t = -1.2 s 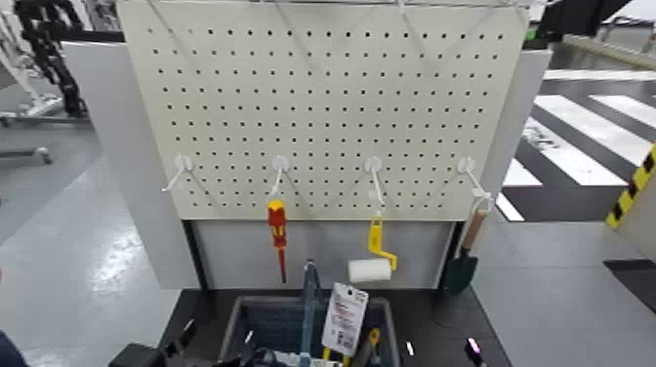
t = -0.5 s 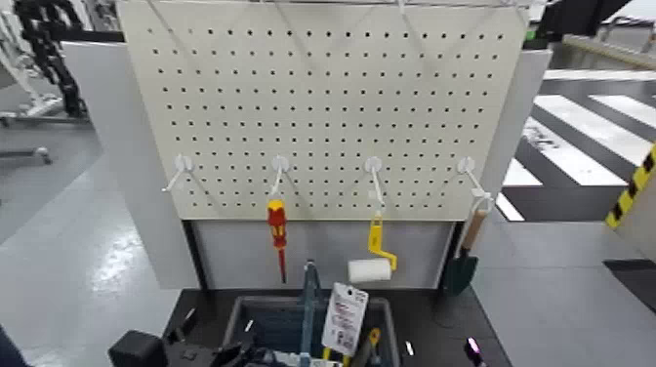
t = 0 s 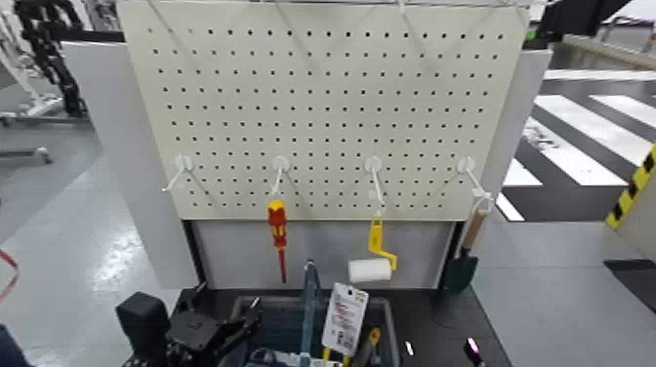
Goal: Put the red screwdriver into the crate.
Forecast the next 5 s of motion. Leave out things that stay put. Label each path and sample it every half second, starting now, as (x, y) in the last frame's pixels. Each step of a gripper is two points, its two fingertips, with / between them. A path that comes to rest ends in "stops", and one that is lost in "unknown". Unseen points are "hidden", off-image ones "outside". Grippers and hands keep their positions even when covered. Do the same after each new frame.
red and yellow screwdriver: (279, 237) (279, 237) (279, 237) (279, 237) (279, 237) (279, 237) (280, 237) (281, 238) (278, 240) (270, 254) (271, 286)
left gripper: (204, 284)/(257, 299) (219, 260)/(268, 279) (235, 241)/(278, 264) (249, 227)/(287, 253) (260, 220)/(294, 248) (268, 221)/(298, 240) (275, 224)/(297, 235) (279, 226)/(296, 233) (276, 227)/(293, 234) (268, 240)/(286, 247) (270, 273)/(287, 280)

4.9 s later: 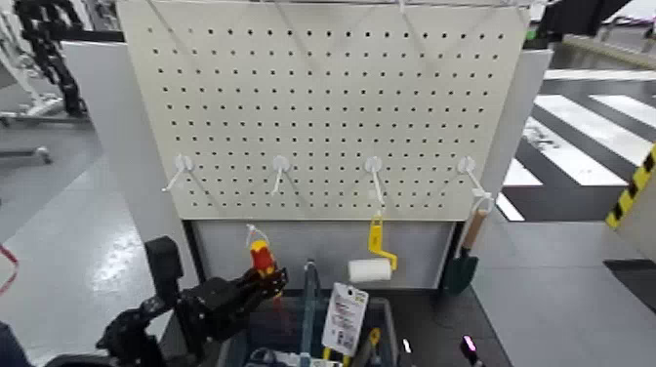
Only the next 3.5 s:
red and yellow screwdriver: (270, 280) (276, 305) (282, 315) (278, 334) (274, 354) (273, 362) stops
left gripper: (269, 267)/(286, 274) (276, 295)/(290, 301) (282, 309)/(297, 315) (271, 302)/(293, 311) (261, 295)/(288, 308) (232, 285)/(272, 299) (202, 292)/(256, 311) (184, 311)/(246, 327)

